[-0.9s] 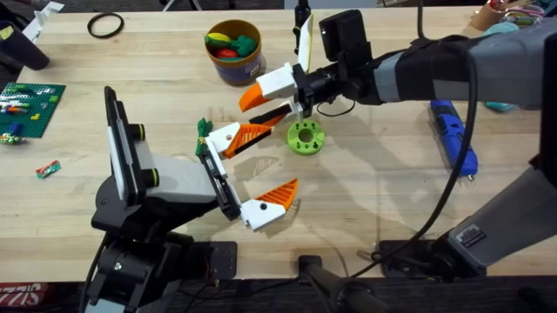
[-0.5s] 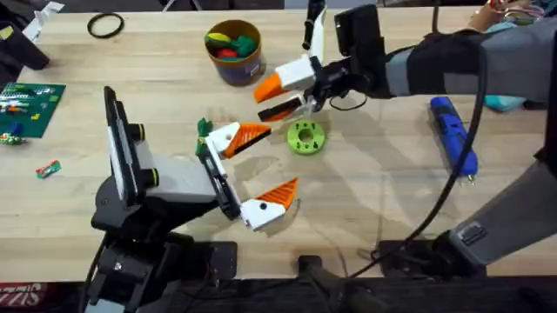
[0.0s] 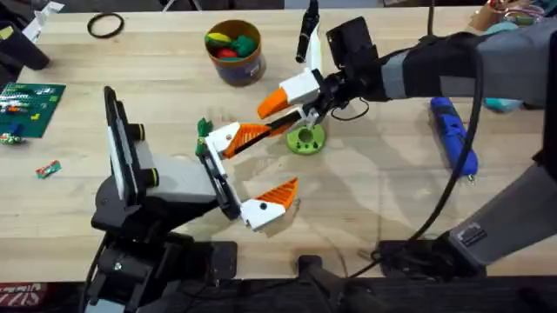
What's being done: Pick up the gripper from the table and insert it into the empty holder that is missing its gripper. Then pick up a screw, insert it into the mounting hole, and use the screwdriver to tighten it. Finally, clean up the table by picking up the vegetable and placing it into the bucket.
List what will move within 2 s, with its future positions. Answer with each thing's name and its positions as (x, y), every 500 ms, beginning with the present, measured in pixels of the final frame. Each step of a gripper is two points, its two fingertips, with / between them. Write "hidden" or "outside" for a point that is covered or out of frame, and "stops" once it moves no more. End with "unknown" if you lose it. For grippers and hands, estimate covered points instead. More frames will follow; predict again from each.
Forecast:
orange gripper finger: (246, 137) (246, 137) (244, 136) (235, 128) (232, 127)
robot's left gripper: (271, 137)/(297, 179) (271, 137)/(297, 179) (271, 137)/(297, 178) (259, 126)/(290, 162) (258, 125)/(289, 161)
robot's right gripper: (260, 114)/(262, 130) (255, 131)/(255, 134) (255, 132)/(255, 132) (241, 123)/(241, 123) (240, 123)/(240, 123)

